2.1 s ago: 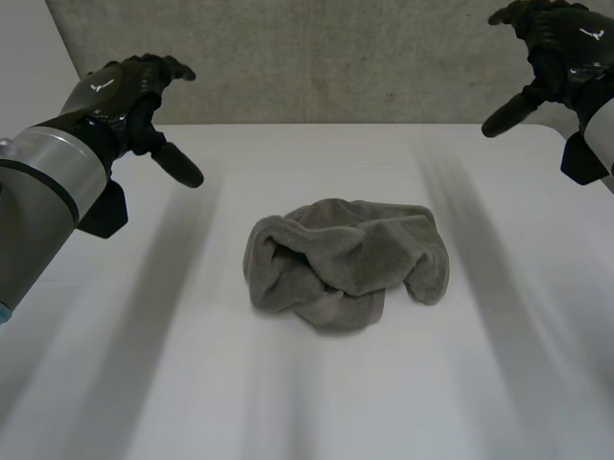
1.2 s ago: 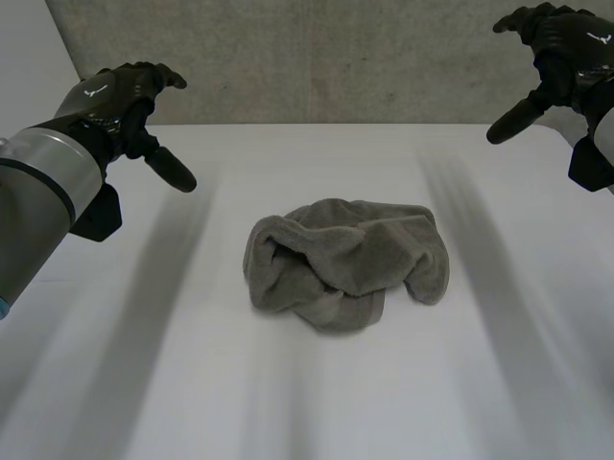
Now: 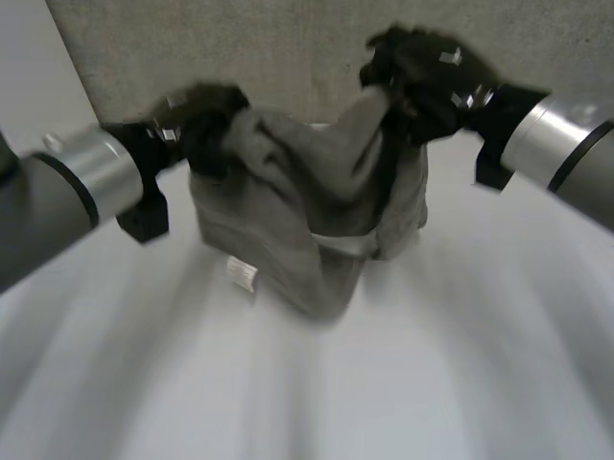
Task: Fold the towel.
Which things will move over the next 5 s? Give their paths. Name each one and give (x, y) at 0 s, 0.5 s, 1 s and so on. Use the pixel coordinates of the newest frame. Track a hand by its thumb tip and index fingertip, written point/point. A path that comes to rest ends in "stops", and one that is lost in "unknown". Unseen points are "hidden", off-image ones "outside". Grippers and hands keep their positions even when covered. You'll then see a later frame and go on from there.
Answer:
gray towel: (312, 196) (299, 178) (324, 283) (324, 283) (330, 285) (334, 287) (337, 289) (340, 292) stops
left hand: (223, 169)/(244, 119) (200, 121)/(216, 77) (222, 354)/(251, 268) (201, 352)/(236, 267) (190, 342)/(226, 254) (190, 328)/(227, 246) (208, 306)/(244, 247) (225, 284)/(261, 249) (225, 281)/(259, 252) (220, 282)/(252, 255) (219, 284)/(246, 259)
right hand: (389, 111)/(366, 81) (408, 106)/(388, 79) (447, 306)/(391, 244) (426, 273)/(378, 201) (430, 250)/(403, 211) (434, 241)/(420, 221) (438, 252)/(423, 232) (443, 262)/(427, 243) (443, 266)/(427, 247) (442, 268)/(426, 250) (441, 271)/(425, 252)

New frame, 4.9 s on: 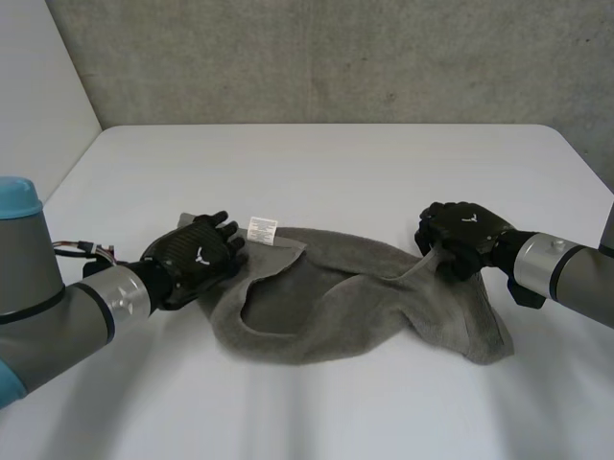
gray towel: (341, 293) (341, 293) (341, 293) (338, 293) (339, 293) (341, 293) (348, 290) (366, 281) (389, 261) (360, 293) (360, 293)
left hand: (217, 284)/(246, 258) (226, 285)/(247, 263) (234, 285)/(248, 269) (212, 293)/(227, 278) (195, 307)/(233, 273) (199, 315)/(253, 271) (221, 288)/(245, 275) (181, 265)/(199, 248) (154, 234)/(165, 219) (201, 326)/(214, 313) (199, 323)/(211, 308)
right hand: (441, 270)/(425, 252) (440, 272)/(424, 253) (439, 273)/(423, 255) (439, 272)/(423, 255) (440, 270)/(425, 252) (438, 271)/(423, 253) (451, 264)/(435, 246) (482, 246)/(466, 228) (520, 227)/(492, 202) (490, 292)/(424, 218) (476, 286)/(428, 223)

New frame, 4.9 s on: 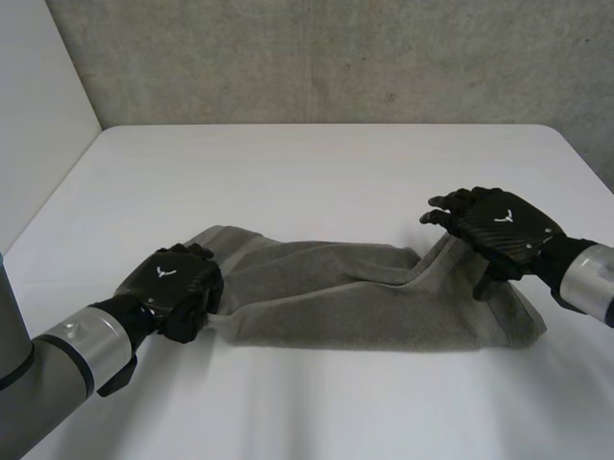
gray towel: (360, 293) (363, 293) (367, 286) (371, 279) (374, 273) (376, 272) (378, 271) (380, 274) (380, 277) (379, 281) (375, 285)
left hand: (201, 323)/(214, 309) (188, 321)/(200, 306) (188, 341)/(208, 295) (187, 360)/(217, 285) (188, 388)/(226, 289) (186, 398)/(225, 310) (191, 365)/(226, 290) (209, 345)/(238, 281) (230, 337)/(251, 284) (231, 340)/(253, 283) (220, 350)/(247, 278)
right hand: (478, 296)/(422, 220) (470, 247)/(454, 234) (495, 226)/(482, 213) (520, 204)/(509, 192) (539, 187)/(531, 176) (536, 190)/(527, 180) (531, 197)/(523, 188) (527, 203)/(519, 194) (523, 209)/(515, 199) (523, 223)/(513, 213) (524, 244)/(513, 235)

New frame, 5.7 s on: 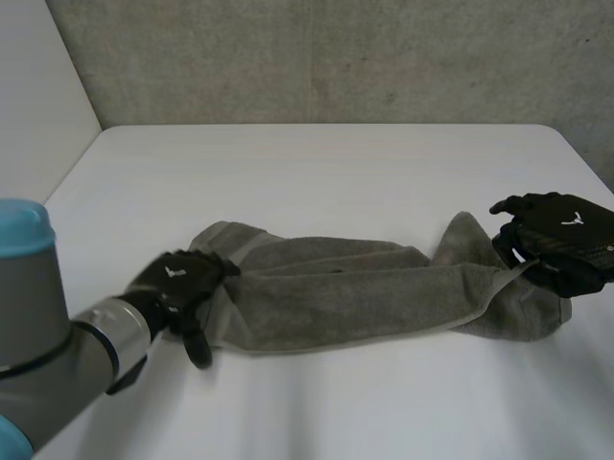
left hand: (204, 364)/(239, 272) (217, 379)/(248, 302) (220, 343)/(242, 291) (214, 305)/(229, 270) (216, 289)/(229, 256) (231, 308)/(250, 252) (246, 327)/(270, 247) (233, 307)/(242, 246) (213, 299)/(215, 242) (191, 305)/(197, 234) (247, 310)/(253, 247)
right hand: (527, 272)/(513, 264) (524, 278)/(509, 270) (523, 283)/(508, 273) (528, 270)/(513, 261) (522, 261)/(507, 252) (500, 256)/(485, 247) (477, 251)/(463, 242) (472, 253)/(458, 243) (469, 257)/(455, 247) (464, 261)/(450, 250) (463, 262)/(449, 251)

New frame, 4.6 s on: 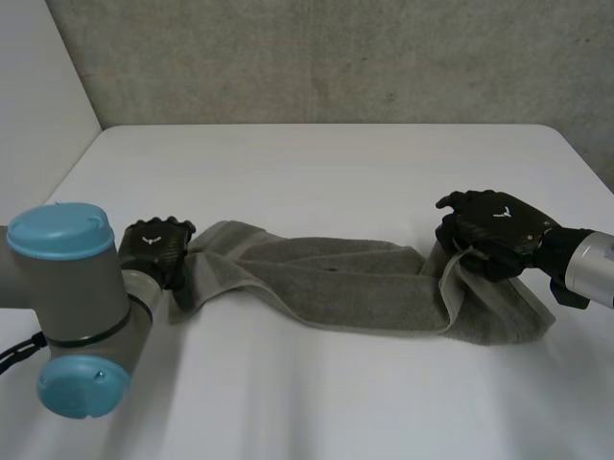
gray towel: (366, 286) (366, 286) (370, 284) (371, 290) (365, 295) (356, 295) (353, 296) (352, 297) stops
left hand: (187, 307)/(193, 233) (262, 310)/(269, 250) (228, 279)/(233, 255) (186, 299)/(195, 272) (181, 341)/(205, 290) (168, 346)/(193, 274) (153, 333)/(173, 255) (145, 332)/(163, 264) (137, 330)/(152, 280) (136, 322)/(148, 285) (134, 314)/(145, 289)
right hand: (463, 262)/(449, 251) (463, 262)/(449, 251) (470, 253)/(455, 243) (519, 259)/(502, 249) (546, 262)/(529, 251) (545, 260)/(528, 249) (543, 262)/(526, 251) (541, 265)/(523, 254) stops

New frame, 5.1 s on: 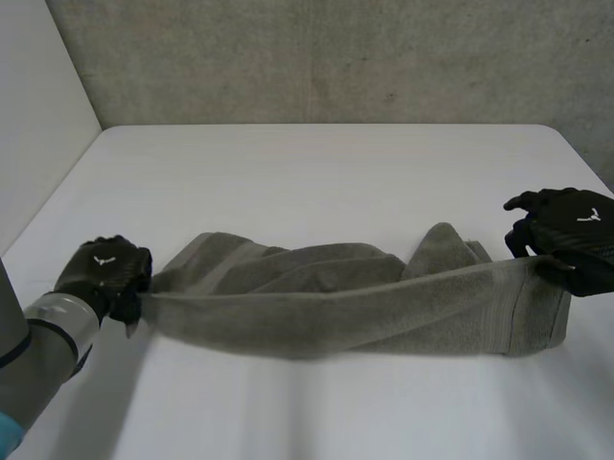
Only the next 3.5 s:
gray towel: (350, 300) (341, 223) (331, 147) (325, 126) (324, 189) (324, 199) (338, 154) (360, 149)
left hand: (133, 312)/(144, 289) (132, 218)/(144, 192) (131, 124)/(143, 95) (128, 93)/(140, 64) (122, 155)/(134, 133) (119, 155)/(130, 133) (118, 112)/(127, 87) (116, 133)/(125, 109)
right hand: (539, 268)/(522, 256) (537, 178)/(521, 163) (535, 87)/(520, 69) (543, 57)/(529, 39) (566, 116)/(553, 104) (567, 107)/(554, 93) (550, 45)/(538, 28) (556, 54)/(545, 40)

